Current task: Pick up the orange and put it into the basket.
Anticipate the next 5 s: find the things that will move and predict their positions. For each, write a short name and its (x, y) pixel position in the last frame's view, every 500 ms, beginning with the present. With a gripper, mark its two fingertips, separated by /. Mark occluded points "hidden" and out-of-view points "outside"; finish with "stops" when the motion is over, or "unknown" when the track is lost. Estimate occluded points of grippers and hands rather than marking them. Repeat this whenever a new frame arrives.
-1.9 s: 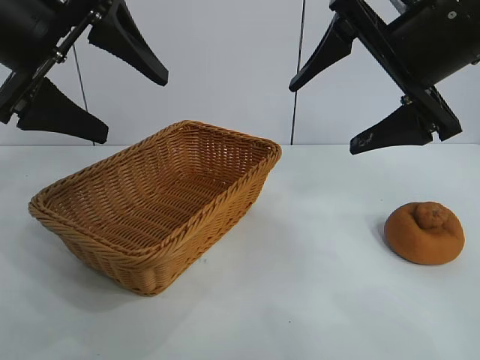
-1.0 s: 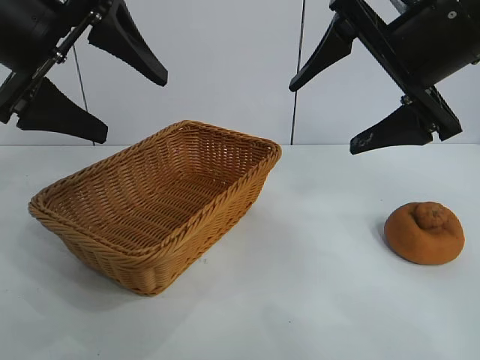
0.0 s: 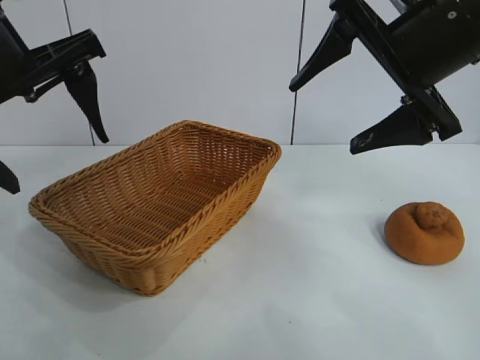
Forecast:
wicker basket: (155, 205) (155, 205) (155, 205) (157, 204) (200, 177) (208, 171) (223, 183) (230, 213) (228, 219) stops
left gripper: (107, 142)/(17, 191) (98, 174)/(17, 232) (117, 227)/(47, 283) (107, 231)/(67, 268) (111, 189)/(98, 213) (109, 184)/(93, 189) (121, 181)/(99, 175) (131, 205)/(107, 196) (150, 201)/(96, 211) (114, 125)/(53, 135) (23, 103)/(0, 111)

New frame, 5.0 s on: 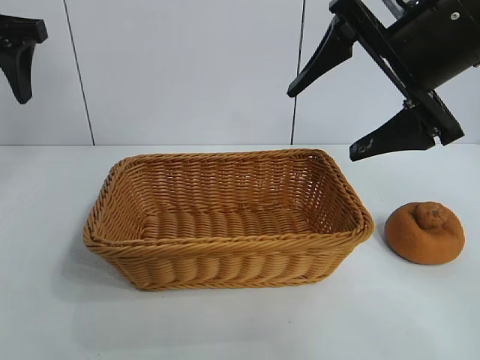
orange: (424, 233) (424, 233) (424, 233) (424, 233) (424, 233) (424, 233) (424, 233) (421, 208) (410, 135) (335, 94) (288, 149)
right gripper: (289, 94)/(351, 157) (289, 95)/(351, 157) (288, 96)/(351, 159) (314, 79)/(384, 125) (385, 85)/(464, 108) (423, 123)/(478, 142) (401, 206)/(472, 229) (409, 212)/(455, 214) (400, 140)/(442, 130) (327, 100)/(366, 83) (269, 146)/(317, 136)

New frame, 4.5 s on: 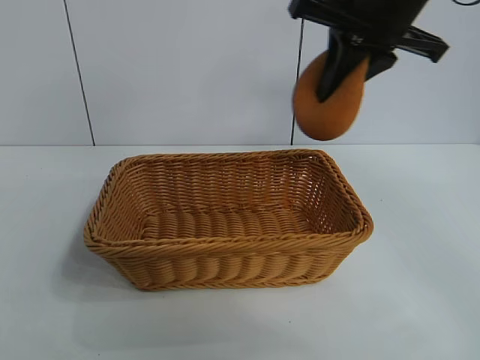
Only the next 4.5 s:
orange: (329, 94) (286, 151) (243, 208) (238, 221) stops
right gripper: (321, 101)/(360, 83) (267, 147)/(316, 138) (212, 194)/(271, 193) (221, 169)/(299, 166) (323, 127)/(402, 127) (408, 102)/(478, 106) outside outside outside outside

